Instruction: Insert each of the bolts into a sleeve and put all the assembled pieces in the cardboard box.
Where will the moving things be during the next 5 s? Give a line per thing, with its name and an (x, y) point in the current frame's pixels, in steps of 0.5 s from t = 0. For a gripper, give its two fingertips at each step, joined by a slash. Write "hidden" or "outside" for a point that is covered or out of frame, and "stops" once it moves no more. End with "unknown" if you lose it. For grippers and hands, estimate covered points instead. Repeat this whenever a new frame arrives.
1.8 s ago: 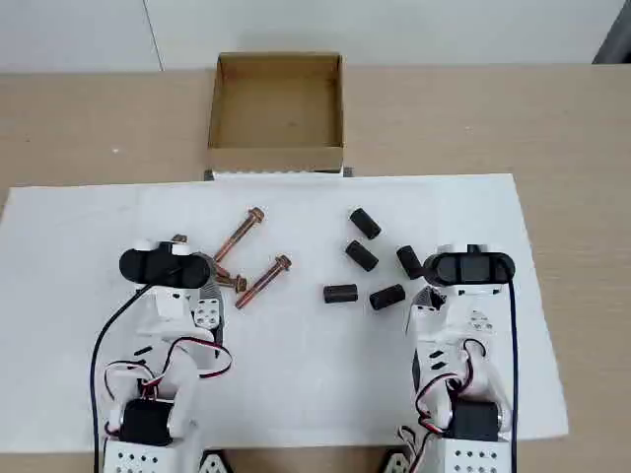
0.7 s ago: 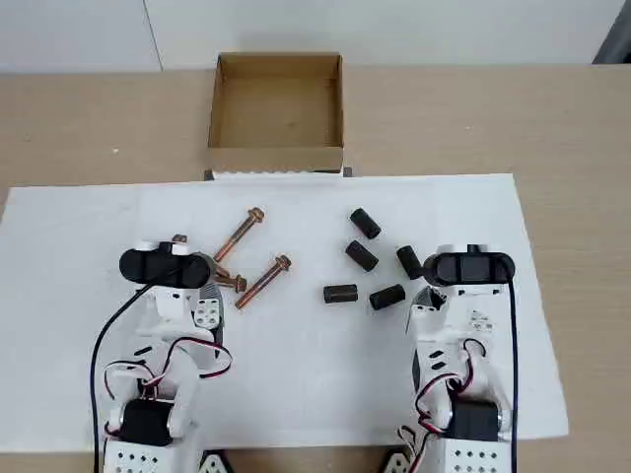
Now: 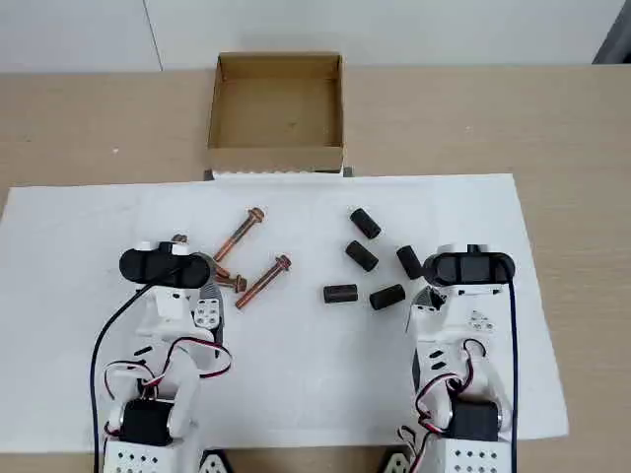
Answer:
left gripper: (191, 258)/(200, 256) (191, 258)/(200, 256) (189, 266)/(199, 266) (148, 257)/(159, 257) (101, 237)/(113, 235) (110, 252)/(124, 249) (127, 272)/(143, 269) (133, 282)/(150, 280) (138, 284)/(156, 283) (145, 283)/(166, 284) (150, 283)/(174, 285)
right gripper: (434, 278)/(444, 275) (434, 278)/(444, 275) (434, 278)/(444, 275) (434, 278)/(444, 275) (434, 278)/(444, 275) (445, 266)/(455, 264) (445, 258)/(459, 256) (419, 265)/(441, 257) (394, 271)/(426, 255) (393, 265)/(426, 251) (393, 260)/(426, 247)

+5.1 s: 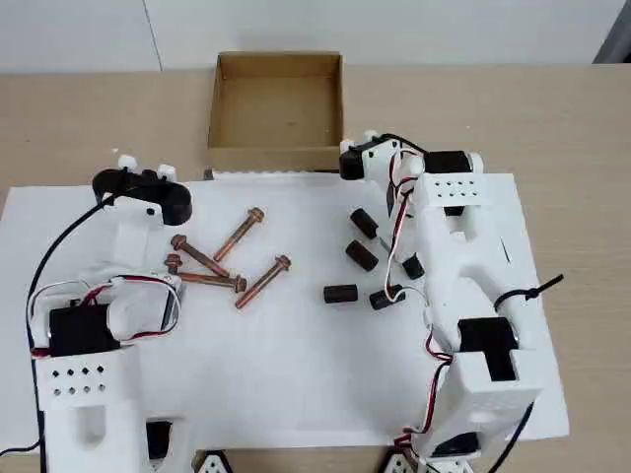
copper bolt: (240, 234) (240, 234) (240, 234) (240, 234) (240, 234) (240, 234) (240, 234) (241, 234) (246, 234) hidden (215, 212)
black sleeve: (410, 262) (410, 262) (414, 262) hidden hidden hidden hidden hidden hidden hidden (459, 279)
left gripper: (151, 283)/(175, 285) (151, 283)/(175, 285) (151, 283)/(175, 285) (172, 264)/(195, 270) (192, 246)/(216, 256) (213, 228)/(237, 241) (224, 218)/(248, 233) (237, 221)/(260, 236) (243, 219)/(258, 231) (233, 202)/(248, 212) (214, 196)/(230, 205)
right gripper: (393, 259)/(426, 246) (393, 271)/(422, 256) (405, 271)/(423, 259) (415, 276)/(433, 265) (424, 281)/(443, 271) (434, 286)/(453, 277) (437, 289)/(456, 279) (437, 289)/(456, 279) (438, 288)/(457, 279) (443, 287)/(463, 278) (447, 289)/(470, 281)

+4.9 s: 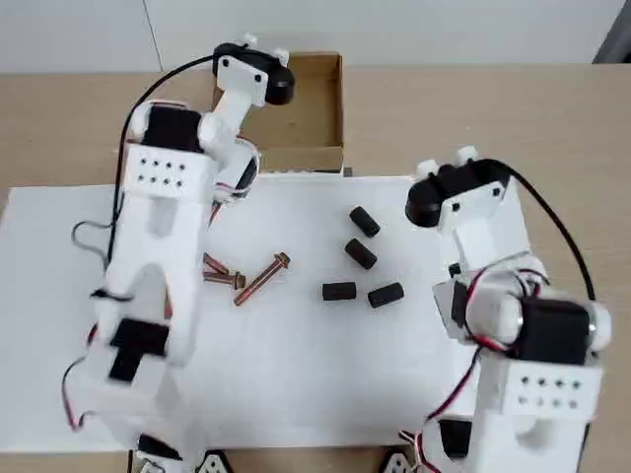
copper bolt: (218, 203) (204, 246) (203, 243) (205, 253) (237, 263) (256, 270) (269, 276) (281, 282) (291, 291) (299, 301) (309, 309)
black sleeve: (458, 277) (460, 286) (427, 287) (381, 285) (323, 303) (309, 308) stops
left gripper: (218, 188)/(234, 197) (200, 229)/(217, 236) (191, 229)/(210, 229) (183, 244)/(203, 238) (212, 249)/(234, 240) (231, 254)/(253, 245) (245, 259)/(268, 250) (259, 265)/(282, 256) (268, 276)/(290, 270) (276, 287)/(296, 285) (275, 285)/(300, 290)
right gripper: (448, 288)/(470, 280) (447, 295)/(471, 288) (414, 286)/(438, 281) (368, 291)/(392, 281) (311, 311)/(333, 297) (298, 316)/(319, 301) stops

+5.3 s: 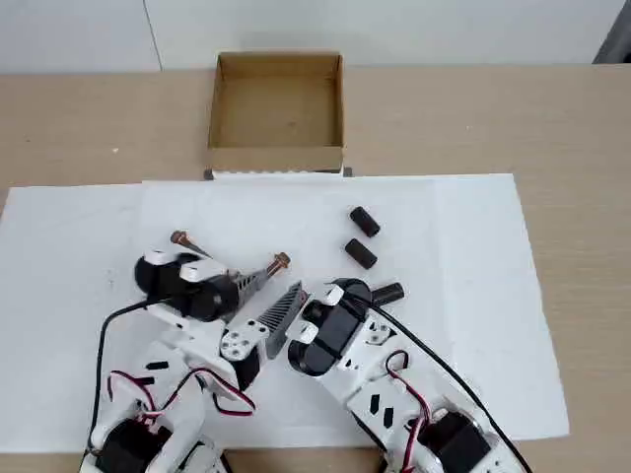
copper bolt: (315, 311) (349, 291) hidden hidden (343, 116) hidden hidden hidden (324, 108) (326, 107) hidden
black sleeve: hidden hidden hidden hidden (343, 115) hidden hidden hidden (321, 103) hidden hidden
left gripper: (267, 271)/(301, 283) (212, 260)/(230, 263) (183, 258)/(194, 258) (183, 265)/(194, 265) (183, 272)/(193, 272) stops
right gripper: (299, 319)/(320, 304) (332, 299)/(354, 285) (363, 272)/(385, 260) (349, 202)/(371, 192) (335, 132)/(356, 124) (312, 106)/(332, 97) (293, 112)/(311, 102) (277, 117)/(300, 96) (283, 116)/(314, 96) (305, 139)/(338, 121) (326, 181)/(359, 166)

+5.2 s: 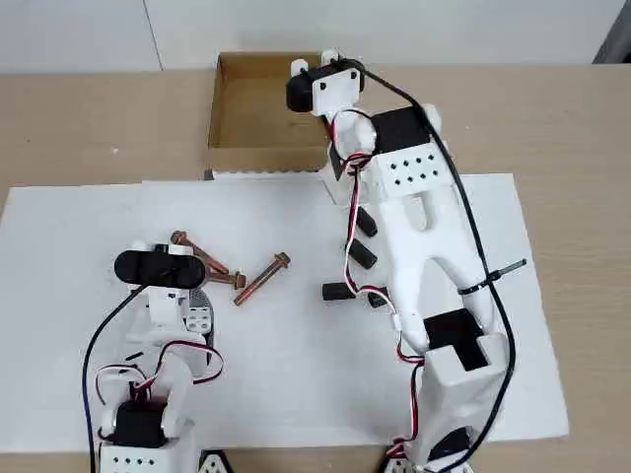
left gripper: (183, 273)/(193, 273) (183, 273)/(193, 273) (183, 273)/(193, 273) (183, 273)/(193, 273) (184, 274)/(194, 274) (184, 275)/(194, 275) (184, 277)/(194, 277) (199, 277)/(210, 279) (214, 276)/(226, 281) (247, 265)/(264, 276) (251, 265)/(270, 280)
right gripper: (335, 198)/(368, 183) (349, 229)/(377, 211) (353, 236)/(377, 217) (355, 236)/(375, 218) (359, 236)/(379, 220) (365, 237)/(384, 223) (371, 238)/(389, 226) (405, 262)/(424, 252) (438, 285)/(459, 279) (462, 301)/(484, 297) (460, 304)/(482, 300)

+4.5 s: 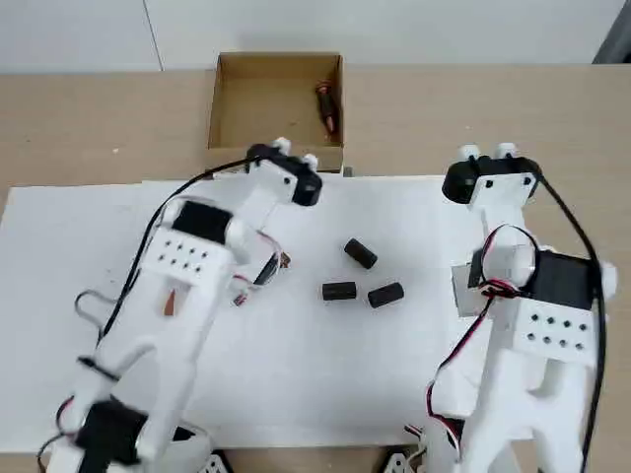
copper bolt: (262, 279) (262, 279) (262, 279) (262, 279) (260, 276) (249, 260) (238, 244) (234, 246) (226, 253) (223, 260) (231, 254)
left gripper: (247, 265)/(264, 276) (251, 265)/(270, 280) (255, 264)/(276, 281) (260, 265)/(277, 279) (261, 262)/(275, 273) (249, 243)/(265, 251) (237, 224)/(255, 229) (228, 230)/(248, 232) (212, 239)/(233, 235) (202, 248)/(223, 239) (207, 244)/(227, 233)
right gripper: (462, 301)/(484, 297) (460, 304)/(482, 300) (458, 306)/(480, 303) (458, 306)/(480, 303) (459, 305)/(481, 302) (461, 301)/(484, 297) (463, 296)/(487, 293) (456, 292)/(481, 289) (390, 291)/(414, 281) (320, 304)/(341, 290) (301, 313)/(321, 297)

